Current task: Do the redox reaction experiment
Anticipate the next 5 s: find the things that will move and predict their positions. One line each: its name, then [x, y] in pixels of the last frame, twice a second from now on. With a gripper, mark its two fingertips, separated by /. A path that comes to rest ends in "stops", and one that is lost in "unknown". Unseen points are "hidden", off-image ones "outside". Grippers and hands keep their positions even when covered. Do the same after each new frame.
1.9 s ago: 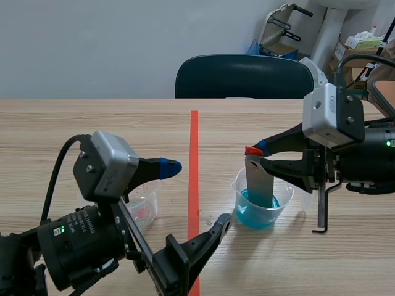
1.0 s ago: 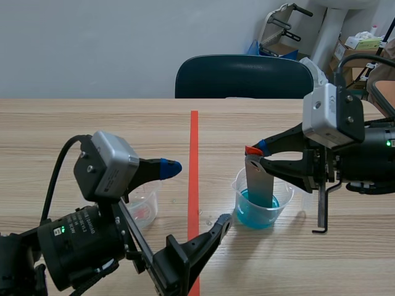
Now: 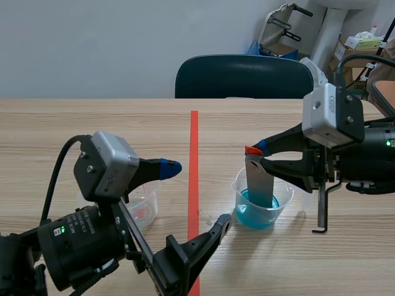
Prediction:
metal plate with red tape tab: [259, 183] [259, 183] [259, 183] [259, 183] [259, 183] [259, 183] [259, 183] [259, 178] [262, 164] [267, 149] [272, 138]
robot's right gripper: [253, 151]/[253, 150] [253, 151]/[253, 150] [253, 151]/[253, 150] [253, 151]/[253, 150] [253, 151]/[253, 150] [253, 151]/[253, 150] [253, 151]/[253, 150] [252, 151]/[252, 149] [256, 125]/[256, 124] [271, 99]/[271, 98] [282, 81]/[282, 79]

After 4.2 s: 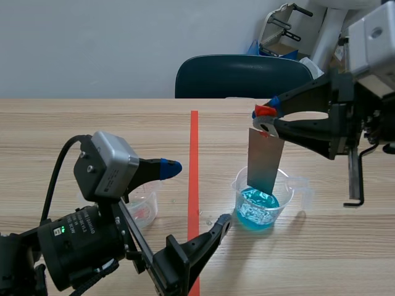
metal plate with red tape tab: [264, 156] [269, 145] [274, 133] [278, 124] stops
robot's right gripper: [262, 113]/[262, 112] [274, 99]/[274, 97] [286, 66]/[286, 65] [285, 62]/[284, 60] stops

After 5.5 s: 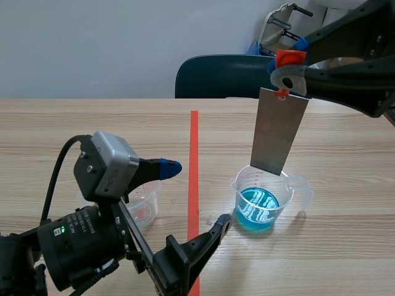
robot's left gripper: [184, 176]/[229, 223] [203, 196]/[206, 199] [205, 178]/[205, 178] [227, 159]/[227, 159] [222, 161]/[222, 161] [210, 170]/[210, 170] [146, 175]/[180, 234] [76, 202]/[104, 286] [15, 224]/outside [9, 216]/[44, 290] outside/[35, 257]

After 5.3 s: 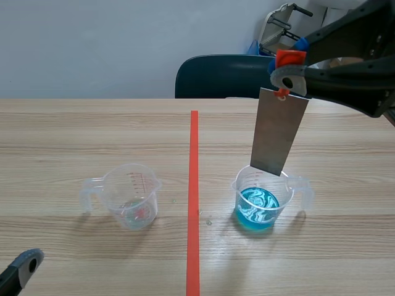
metal plate with red tape tab: [278, 123] [278, 123] [278, 123] [278, 123] [278, 123] [278, 123] [278, 123] [278, 123] [278, 125] [254, 112] [203, 103]
robot's right gripper: [285, 62]/[284, 60] [285, 62]/[284, 60] [285, 62]/[284, 60] [285, 62]/[284, 60] [285, 62]/[284, 60] [285, 62]/[284, 60] [285, 62]/[284, 60] [285, 62]/[284, 60] [284, 63]/[284, 61] [272, 36]/[272, 34] [195, 36]/[195, 34]

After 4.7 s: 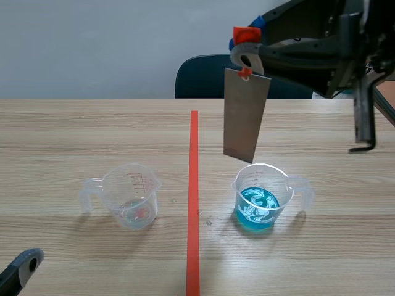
metal plate with red tape tab: [244, 107] [175, 101] [126, 117] [113, 122] [100, 127] [95, 129] stops
robot's right gripper: [247, 40]/[247, 38] [160, 32]/[161, 30] [99, 56]/[99, 54] [66, 77]/[66, 76] [55, 66]/[56, 65] stops

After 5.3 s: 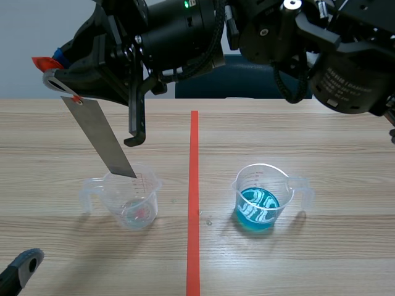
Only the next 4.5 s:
metal plate with red tape tab: [96, 129] [96, 129] [104, 146] [111, 161] [113, 169] [114, 178] [113, 190] [111, 200] stops
robot's right gripper: [55, 67]/[56, 65] [55, 67]/[56, 65] [57, 71]/[58, 69] [81, 109]/[81, 107] [82, 134]/[82, 133] [87, 141]/[87, 140] [86, 157]/[91, 130] [86, 182]/[97, 122] stops

